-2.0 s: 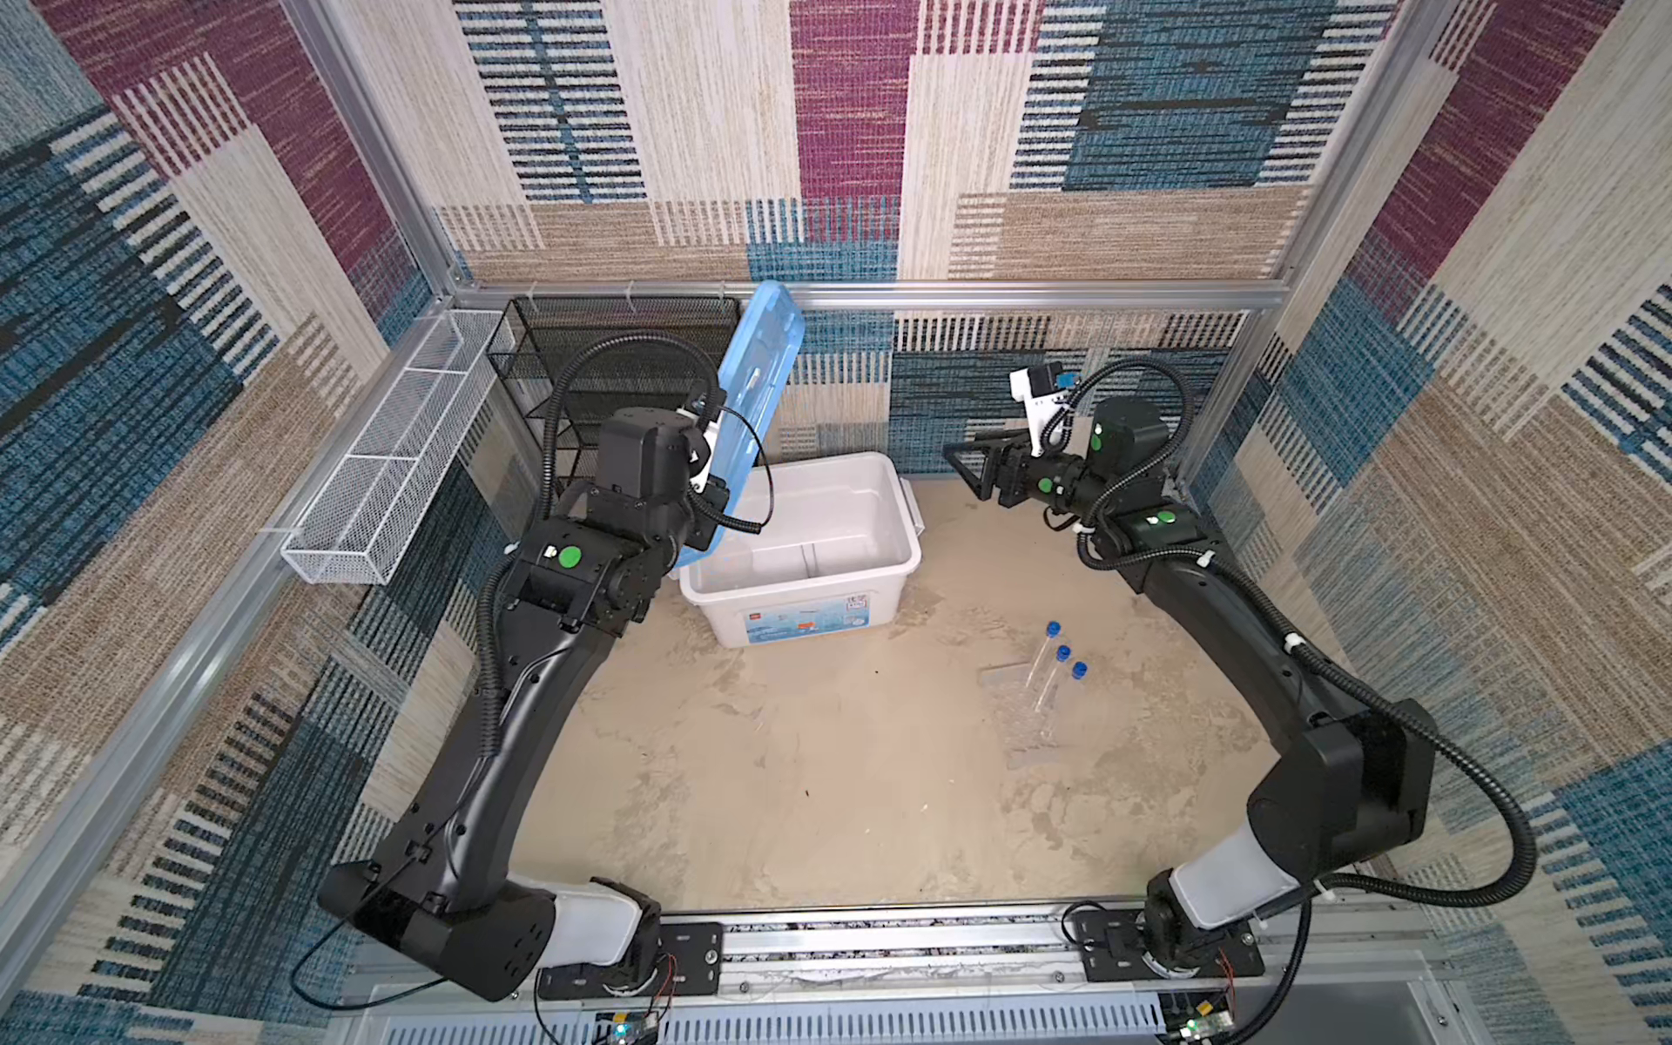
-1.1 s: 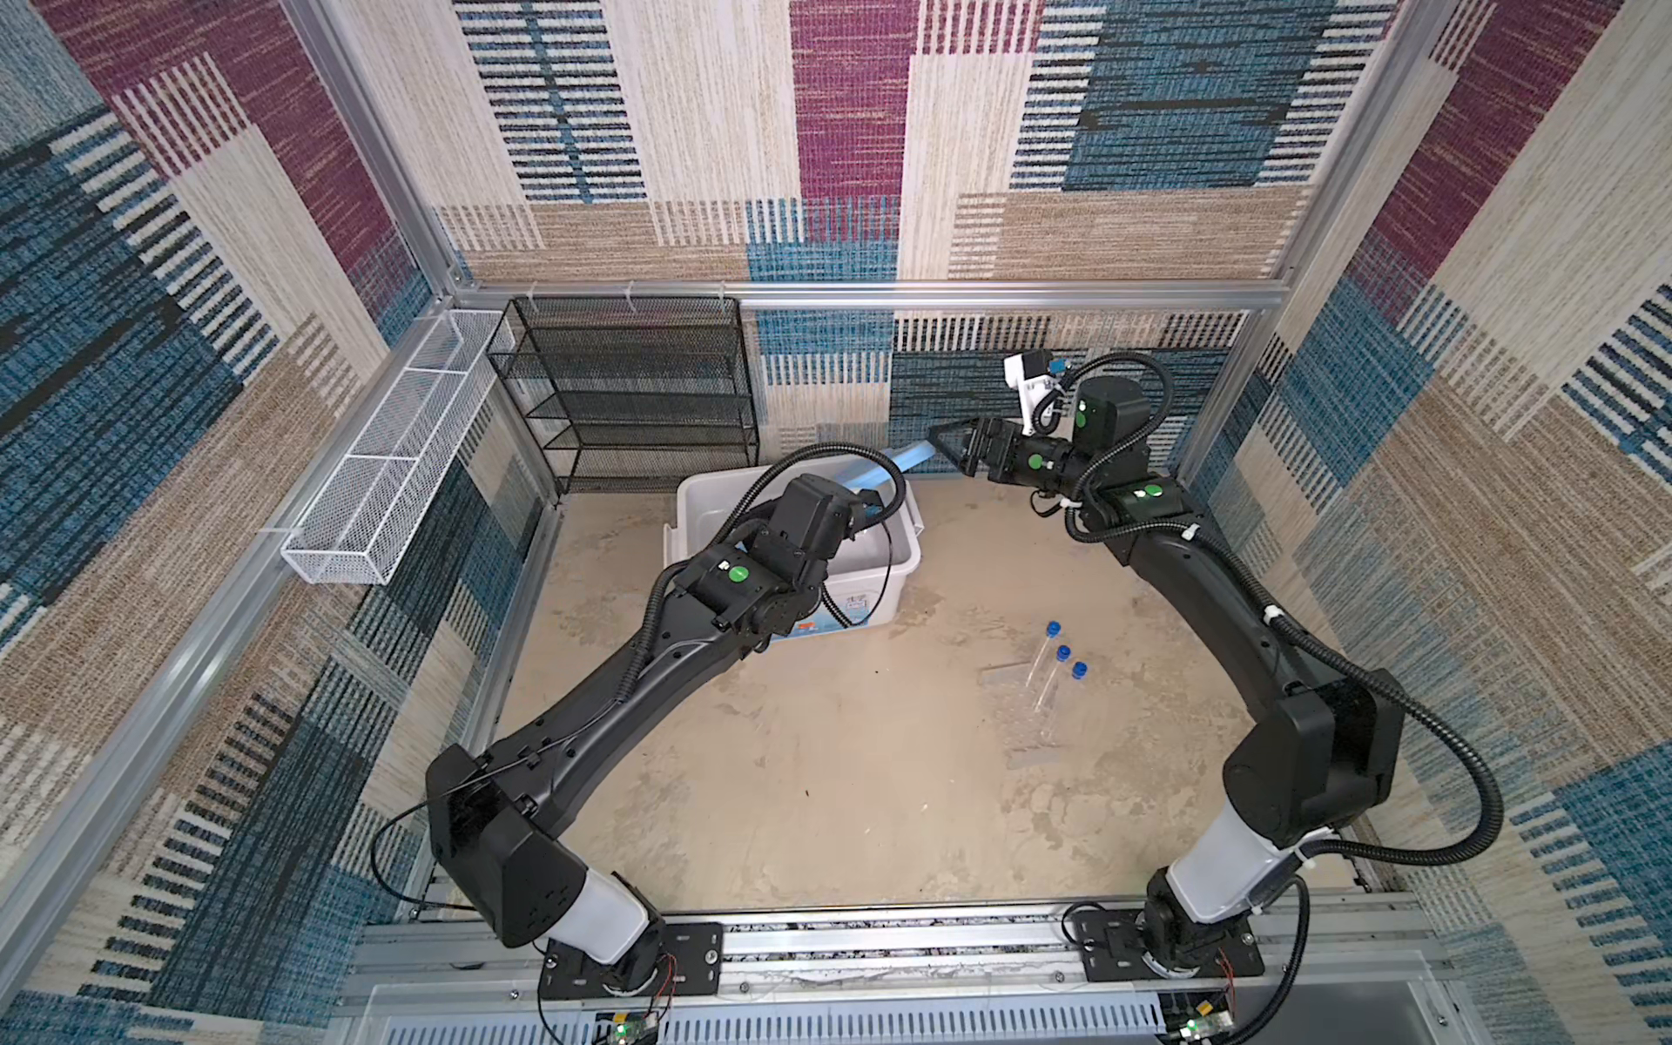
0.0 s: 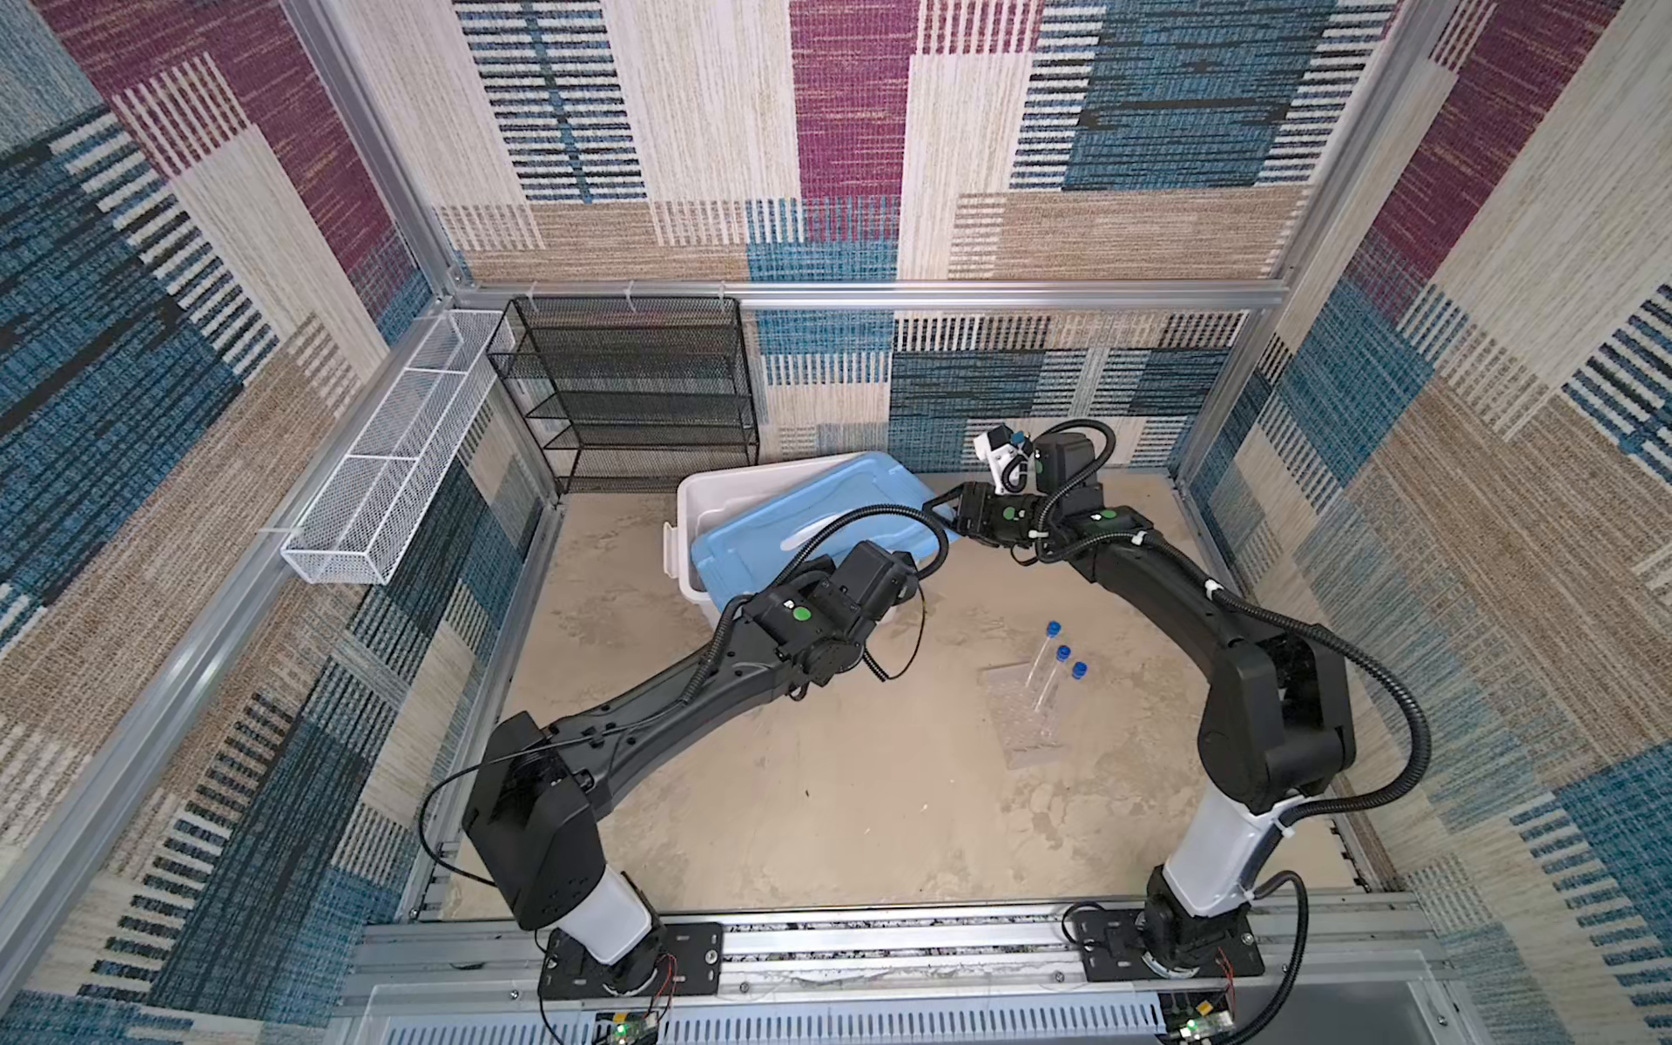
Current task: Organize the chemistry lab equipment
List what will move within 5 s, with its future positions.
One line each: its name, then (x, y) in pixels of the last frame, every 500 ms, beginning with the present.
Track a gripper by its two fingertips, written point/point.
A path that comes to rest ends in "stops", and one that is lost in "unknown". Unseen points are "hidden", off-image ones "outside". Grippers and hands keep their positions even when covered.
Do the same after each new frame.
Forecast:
blue lid with white handle: (812, 530) (812, 532) (811, 527) (804, 520) (798, 519) (797, 522) (796, 522) (794, 520) (788, 520) stops
robot's left gripper: (803, 565)/(819, 597) (791, 585)/(820, 622) (782, 585)/(814, 618) (754, 581)/(790, 610) (732, 584)/(773, 607) (659, 571)/(707, 565) (650, 553)/(693, 542) stops
robot's right gripper: (923, 508)/(941, 516) (926, 530)/(937, 535) (925, 522)/(934, 528) (908, 517)/(917, 523) (900, 523)/(910, 530) (899, 522)/(911, 531) (896, 519)/(913, 529) (887, 513)/(908, 523) (874, 512)/(902, 522) (872, 514)/(902, 522) (868, 500)/(893, 507)

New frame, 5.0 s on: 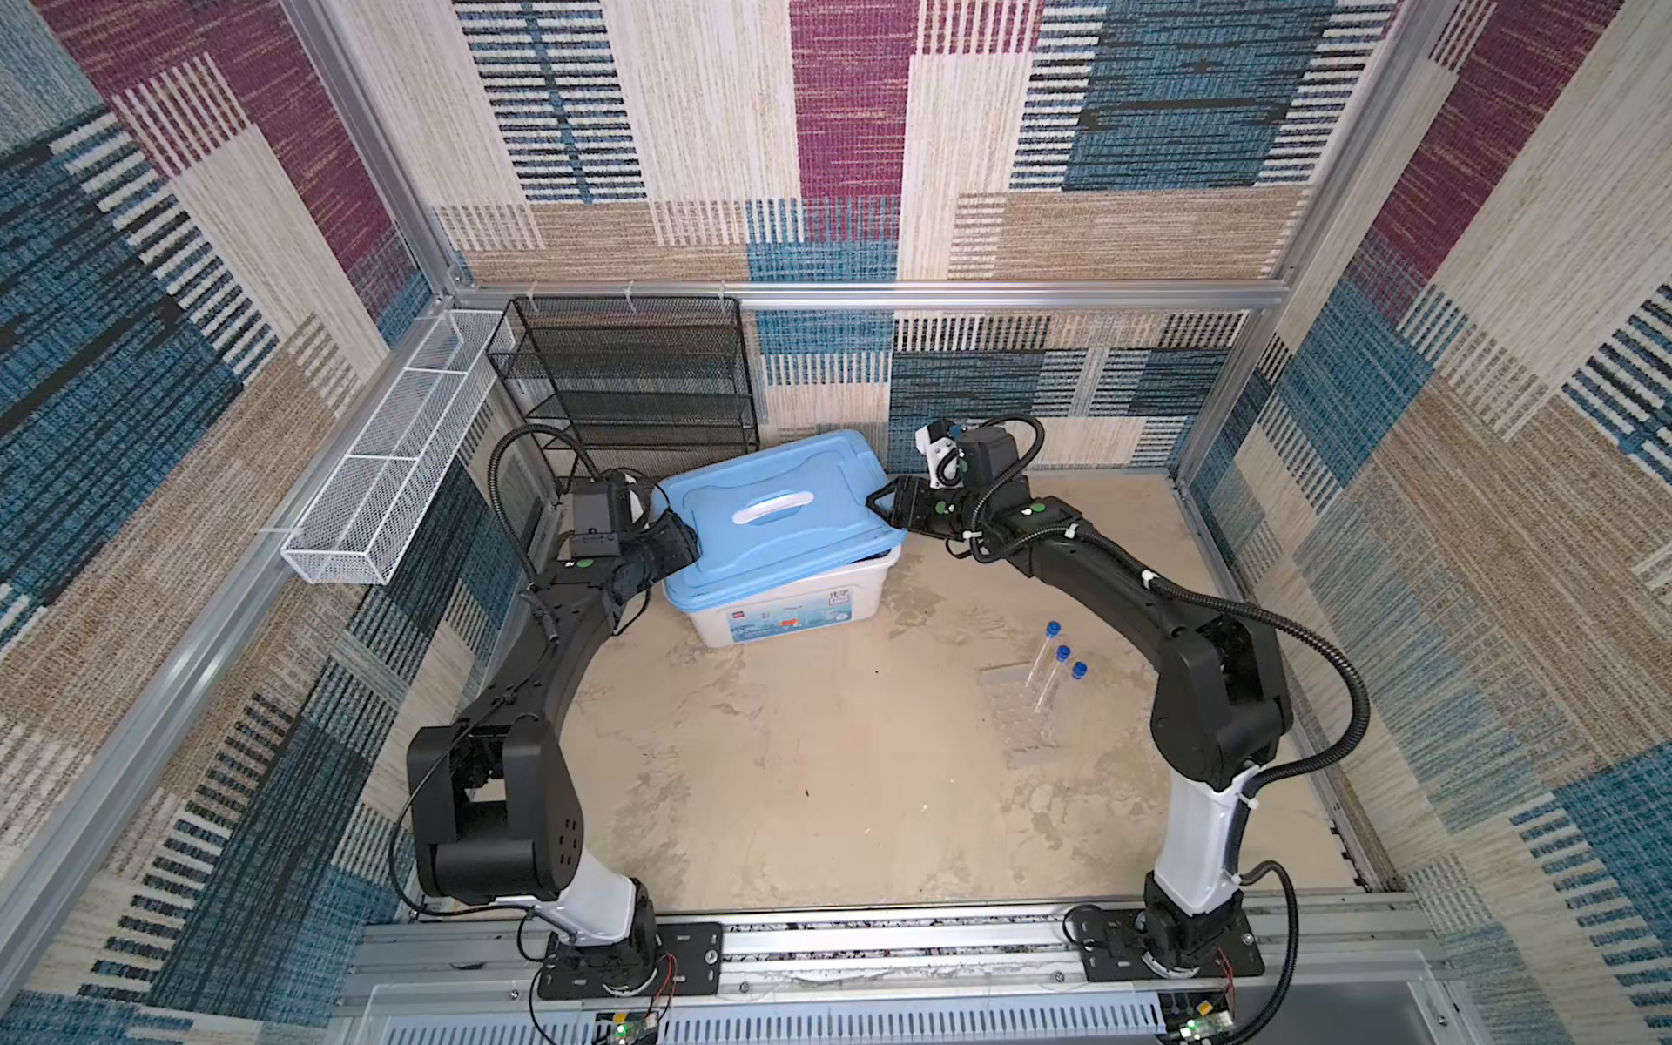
robot's right gripper: (868, 500)/(893, 507) (859, 501)/(888, 508) (864, 505)/(896, 511) (871, 516)/(902, 521) (869, 530)/(901, 534) (863, 539)/(895, 540) (874, 544)/(908, 544) (890, 556)/(925, 556) stops

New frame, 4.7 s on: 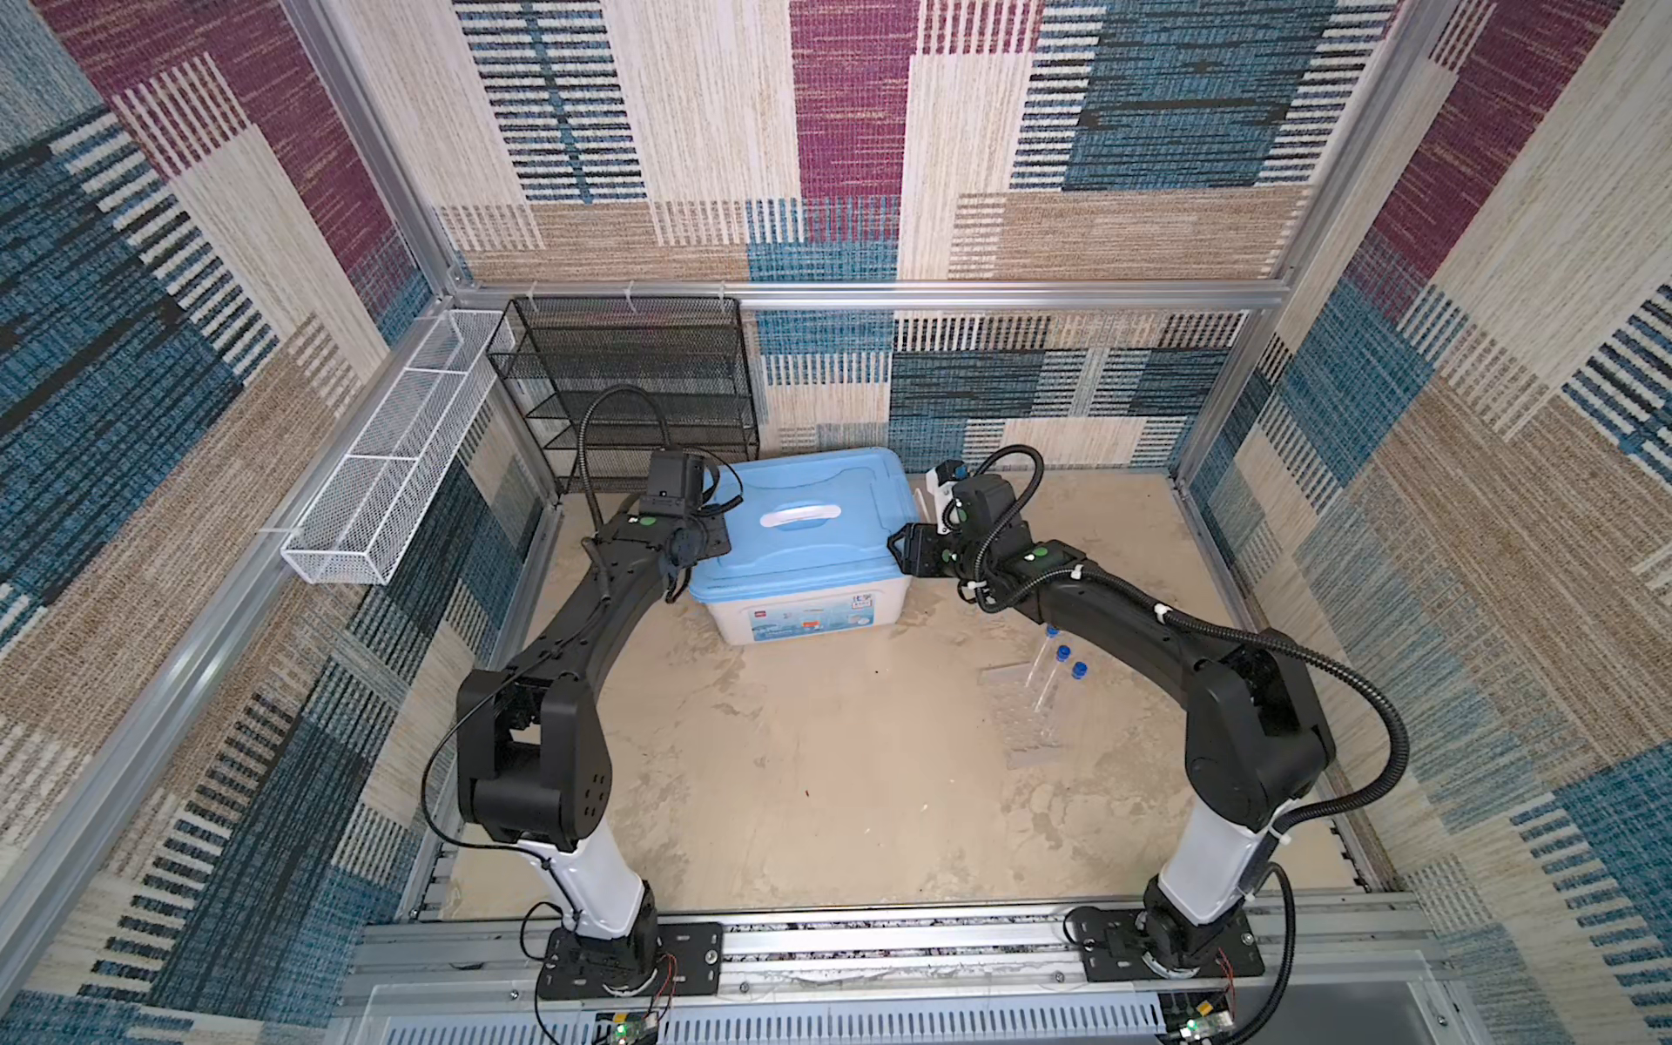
robot's left gripper: (688, 541)/(721, 533) (686, 540)/(716, 532) (686, 540)/(717, 532) (691, 538)/(721, 529) (692, 538)/(723, 529) (690, 539)/(721, 530) (692, 539)/(722, 528) (668, 547)/(710, 529) (633, 578)/(687, 554) (609, 647)/(670, 623) (604, 659)/(671, 644)
robot's right gripper: (888, 545)/(920, 546) (905, 524)/(943, 527) (897, 507)/(936, 517) (891, 518)/(920, 529) (896, 514)/(922, 518) (891, 514)/(917, 514) (894, 518)/(920, 518) (902, 517)/(938, 518) (970, 493)/(1033, 492) (1121, 558)/(1189, 581) (1116, 608)/(1180, 628)

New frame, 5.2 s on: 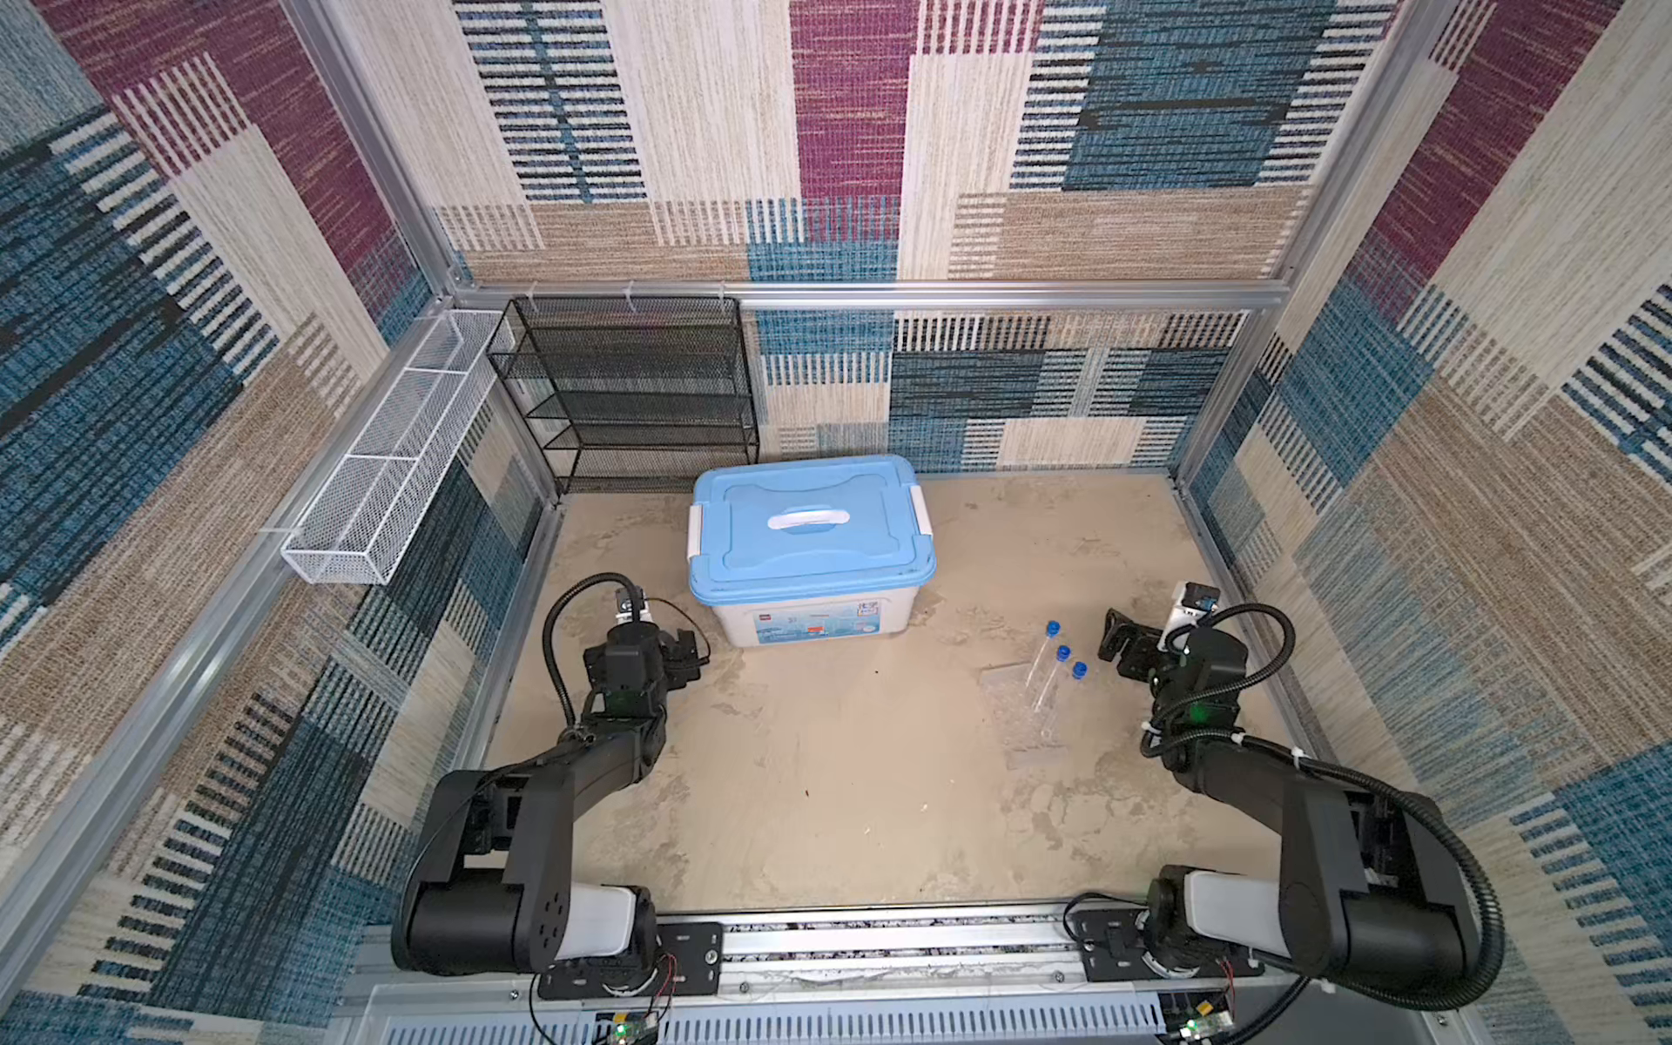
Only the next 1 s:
robot's left gripper: (611, 646)/(677, 635) (620, 638)/(684, 630) (637, 624)/(699, 623)
robot's right gripper: (1111, 613)/(1175, 629) (1087, 605)/(1152, 609) (1076, 610)/(1142, 610)

